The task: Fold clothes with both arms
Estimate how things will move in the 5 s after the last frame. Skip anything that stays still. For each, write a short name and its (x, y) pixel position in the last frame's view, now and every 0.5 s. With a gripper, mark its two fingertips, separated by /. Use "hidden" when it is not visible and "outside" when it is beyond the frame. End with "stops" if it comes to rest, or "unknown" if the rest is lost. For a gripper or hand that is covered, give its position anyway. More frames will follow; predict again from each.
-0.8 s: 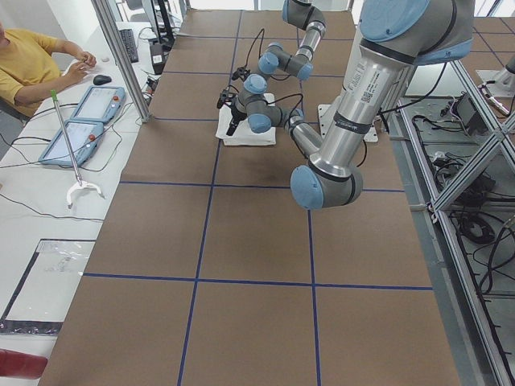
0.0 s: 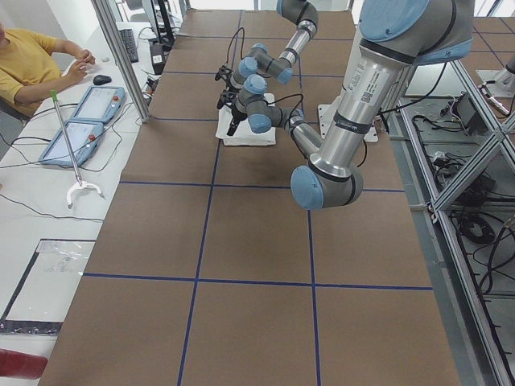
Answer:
robot's left gripper: (229, 135)/(235, 120) (230, 138)/(235, 123) (232, 137)/(237, 123) (233, 136)/(238, 123) (220, 142)/(223, 129) (203, 148)/(205, 134) (203, 141)/(210, 127) (210, 157)/(224, 143) (209, 216)/(229, 200) (221, 273)/(238, 249) (243, 290)/(251, 260)
robot's right gripper: (221, 104)/(228, 92) (215, 96)/(222, 85) (216, 93)/(223, 83) (216, 93)/(223, 83) (217, 93)/(224, 83) (218, 94)/(224, 83) (222, 81)/(227, 72) (233, 44)/(234, 35) (253, 10)/(250, 2) (273, 3)/outside (276, 3)/outside

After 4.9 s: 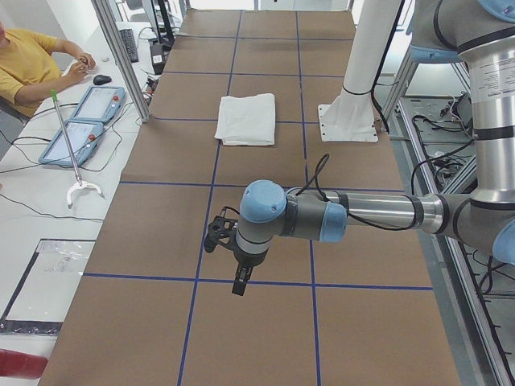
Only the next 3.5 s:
robot's left gripper: (238, 290)/(248, 260) (250, 289)/(256, 258) (250, 283)/(258, 254) (249, 281)/(257, 252) (246, 276)/(255, 248) stops

